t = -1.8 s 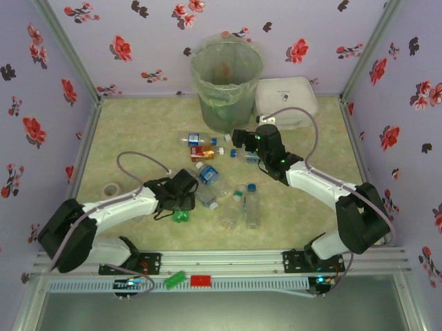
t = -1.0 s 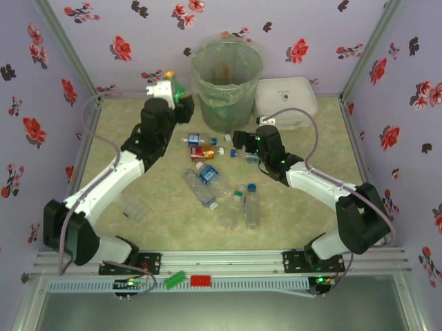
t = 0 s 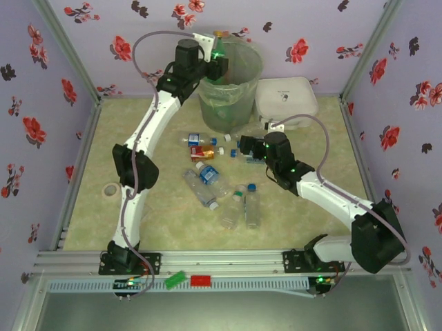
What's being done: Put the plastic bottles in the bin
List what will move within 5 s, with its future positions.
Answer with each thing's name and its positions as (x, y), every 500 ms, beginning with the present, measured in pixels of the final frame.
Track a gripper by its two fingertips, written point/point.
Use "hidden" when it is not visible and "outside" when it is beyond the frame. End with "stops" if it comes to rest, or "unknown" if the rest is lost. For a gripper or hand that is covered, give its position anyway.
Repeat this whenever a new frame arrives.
green bottle with yellow cap: (218, 59) (229, 83) (231, 85) (231, 85) (231, 85) (231, 85) (231, 85) (231, 85) hidden hidden hidden
clear bottle with blue cap: (252, 206) (252, 206) (252, 206) (252, 206) (252, 209) (252, 217) (255, 213) (253, 200) (240, 144) (227, 89) (220, 62)
robot's left gripper: (211, 57)/(224, 60) (208, 55)/(231, 60) (200, 60)/(223, 64) (180, 111)/(202, 112) (184, 152)/(204, 147) (193, 145)/(212, 141) (193, 145)/(212, 141) (191, 144)/(210, 140) (183, 145)/(203, 140) (179, 147)/(200, 142) (175, 148)/(195, 143)
robot's right gripper: (246, 137)/(270, 139) (250, 140)/(274, 142) (254, 139)/(278, 144) (248, 159)/(270, 163) (241, 200)/(261, 201) (244, 209)/(263, 210) (248, 214)/(264, 215) (246, 198)/(258, 198) (233, 143)/(244, 144) (217, 70)/(229, 68) (212, 60)/(224, 58)

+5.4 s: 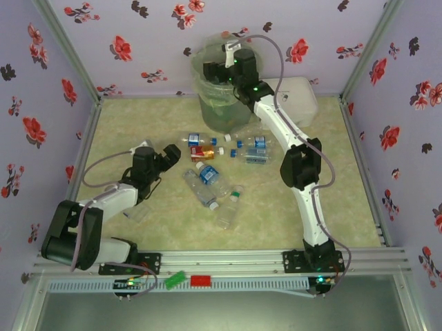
clear bottle with white cap: (200, 189) (200, 189) (200, 189) (200, 189) (202, 187) (193, 183) (174, 178) (154, 131) (173, 66) (198, 60) (216, 62)
robot's left gripper: (160, 162)/(176, 149) (162, 160)/(178, 148) (178, 165)/(200, 159) (179, 193)/(203, 191) (185, 190)/(209, 188) (181, 189)/(201, 184) (173, 186)/(185, 182) (145, 137)/(156, 132) (172, 59)/(184, 58) (204, 54)/(214, 55) (208, 58)/(229, 58)
robot's right gripper: (208, 64)/(230, 60) (213, 61)/(237, 55) (229, 107)/(254, 103) (243, 138)/(267, 139) (237, 139)/(260, 139) (236, 142)/(259, 142) (236, 142)/(259, 142) (233, 141)/(256, 142) (231, 146)/(253, 147) (233, 145)/(255, 146) (236, 148)/(258, 149)

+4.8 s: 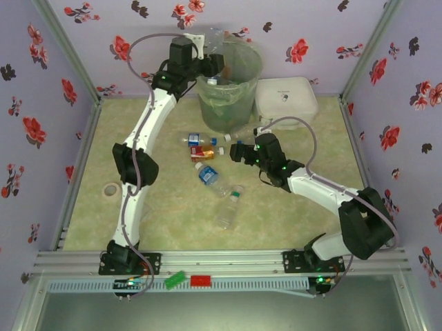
clear bottle with white cap: (213, 57) (219, 70) (225, 83) (225, 83) (225, 83) (225, 83) (225, 83) (225, 83) (225, 83) (225, 83) hidden
blue-capped bottle with pale blue label: (251, 156) (251, 156) (251, 156) (250, 159) (250, 161) (249, 164) (249, 166) (248, 158) (245, 122) (239, 67) (229, 64)
robot's left gripper: (210, 59)/(222, 59) (208, 62)/(229, 62) (196, 82)/(218, 84) (172, 138)/(193, 131) (171, 146)/(190, 136) (173, 149)/(192, 139) (173, 149)/(192, 138) (173, 149)/(192, 138) (174, 148)/(192, 137) (168, 153)/(186, 142) (159, 156)/(178, 145)
robot's right gripper: (235, 147)/(258, 148) (234, 149)/(257, 150) (233, 152)/(257, 146) (241, 152)/(261, 141) (240, 156)/(258, 146) (237, 168)/(256, 158) (241, 169)/(253, 162) (240, 167)/(250, 162) (239, 126)/(248, 124) (232, 59)/(241, 57) (222, 52)/(233, 53)

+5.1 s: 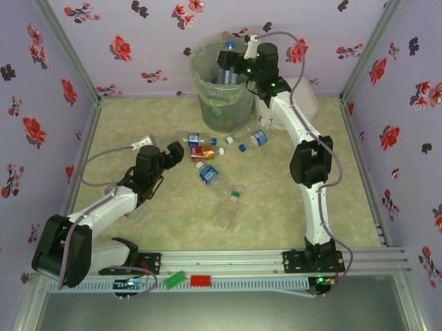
blue-capped bottle with pale blue label: (227, 66) (221, 72) stops
white-capped bottle with blue label: (212, 179) (212, 179) (213, 179) (213, 179) (212, 179) (207, 180) (193, 166) (178, 134) (195, 75) (217, 53) (222, 69)
robot's left gripper: (158, 156)/(177, 145) (159, 158)/(178, 147) (178, 171)/(196, 159) (190, 178)/(209, 166) (196, 179)/(217, 168) (195, 180)/(209, 173) (184, 179)/(197, 172) (166, 133)/(180, 129) (186, 57)/(202, 58) (212, 41)/(227, 45) (210, 49)/(233, 53)
robot's right gripper: (219, 54)/(235, 54) (214, 57)/(236, 55) (220, 103)/(244, 96) (238, 139)/(262, 137) (237, 138)/(262, 136) (238, 137)/(263, 135) (238, 138)/(262, 136) (236, 137)/(260, 137) (239, 142)/(263, 142) (248, 144)/(272, 144) (250, 147)/(274, 149)

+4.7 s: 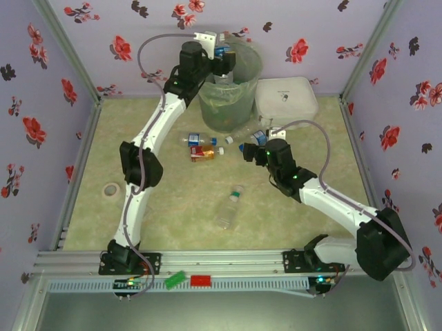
white-capped bottle with blue label: (222, 60) (222, 75) stops
blue-capped bottle with dark blue label: (256, 140) (256, 140) (256, 140) (257, 140) (259, 141) (270, 145) (276, 144) (272, 120) (265, 80) (250, 56) (230, 76)
robot's left gripper: (212, 49)/(231, 53) (207, 51)/(230, 56) (181, 89)/(204, 93) (171, 147)/(192, 143) (165, 143)/(186, 137) (165, 143)/(185, 136) (164, 143)/(184, 135) (164, 143)/(184, 135) (165, 146)/(185, 138) (162, 152)/(182, 144) (166, 147)/(186, 139)
robot's right gripper: (250, 144)/(275, 145) (250, 146)/(274, 149) (256, 138)/(275, 148) (251, 134)/(267, 147) (253, 134)/(268, 147) (260, 142)/(275, 153) (264, 145)/(276, 154) (269, 141)/(279, 148) (266, 93)/(276, 98) (239, 58)/(250, 62) (226, 50)/(247, 56)

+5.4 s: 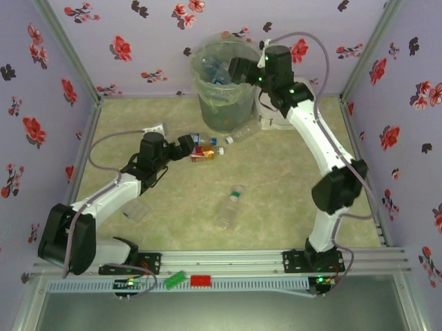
clear bottle with green neck band: (230, 208) (230, 208) (230, 208) (231, 207) (234, 202) (240, 181) (249, 148) (261, 97) (262, 67) (248, 69) (244, 74)
robot's left gripper: (169, 145)/(189, 139) (174, 139)/(194, 132) (174, 143)/(193, 136) (166, 158)/(185, 149) (165, 158)/(184, 150) (166, 149)/(185, 140) (164, 131)/(183, 122) (168, 132)/(187, 123) (171, 139)/(192, 133) (169, 144)/(191, 139) (179, 145)/(199, 143)
robot's right gripper: (234, 64)/(258, 69) (234, 149)/(260, 149) (221, 197)/(246, 196) (220, 206)/(244, 205) (226, 213)/(242, 212) (230, 193)/(244, 193) (240, 150)/(254, 152) (260, 84)/(273, 87) (248, 57)/(260, 60) (229, 51)/(248, 55) (237, 51)/(259, 54)

